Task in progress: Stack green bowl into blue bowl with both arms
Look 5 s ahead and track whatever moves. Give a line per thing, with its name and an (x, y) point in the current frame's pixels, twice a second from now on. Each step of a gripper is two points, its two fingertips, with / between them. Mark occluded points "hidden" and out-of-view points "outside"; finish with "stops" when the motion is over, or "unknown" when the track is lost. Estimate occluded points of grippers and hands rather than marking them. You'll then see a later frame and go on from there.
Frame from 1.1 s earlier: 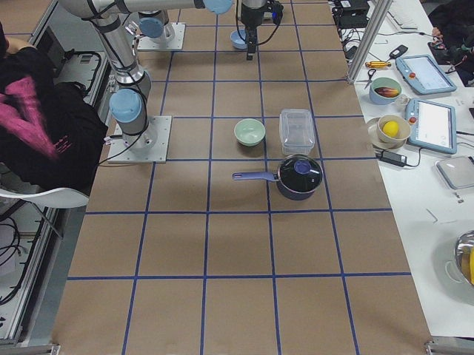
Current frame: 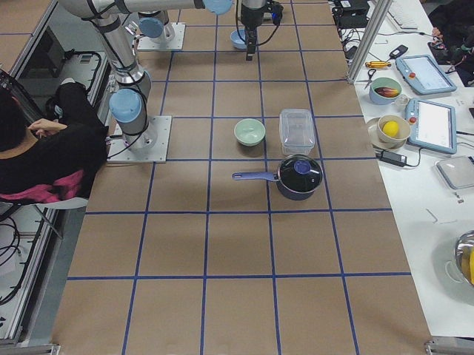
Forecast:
green bowl: (250, 132) (250, 132) (250, 132) (250, 132) (250, 132) (250, 132) (252, 130) (255, 120) (258, 99) (261, 78) (260, 69)
blue bowl: (241, 39) hidden hidden hidden hidden (247, 50) (246, 60) (246, 68) (247, 71) (249, 74) (250, 75)
right gripper: (250, 60)/(250, 56) (254, 78)/(255, 74) (258, 97)/(260, 92) (259, 115)/(261, 110) (257, 131)/(258, 126) (254, 148)/(255, 143) (255, 147)/(255, 143) (257, 135)/(257, 132) (258, 112)/(259, 109) (260, 90)/(261, 87) (259, 80)/(260, 77)
left gripper: outside outside outside outside outside (250, 58)/(250, 55) (249, 68)/(249, 65) (248, 75)/(248, 72) outside outside outside

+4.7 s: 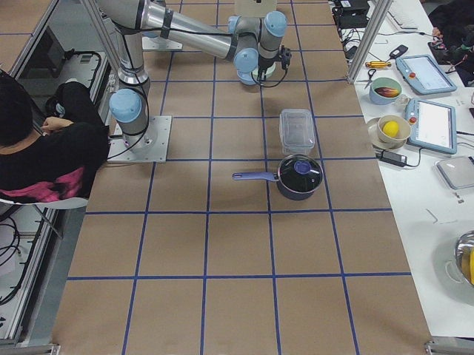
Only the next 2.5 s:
green bowl: (262, 69) (258, 70) (254, 70) stops
right gripper: (261, 81)/(261, 78) (258, 80)/(259, 77) (256, 79)/(256, 76) (253, 79)/(254, 75) (252, 80)/(253, 75) (252, 67)/(254, 63)

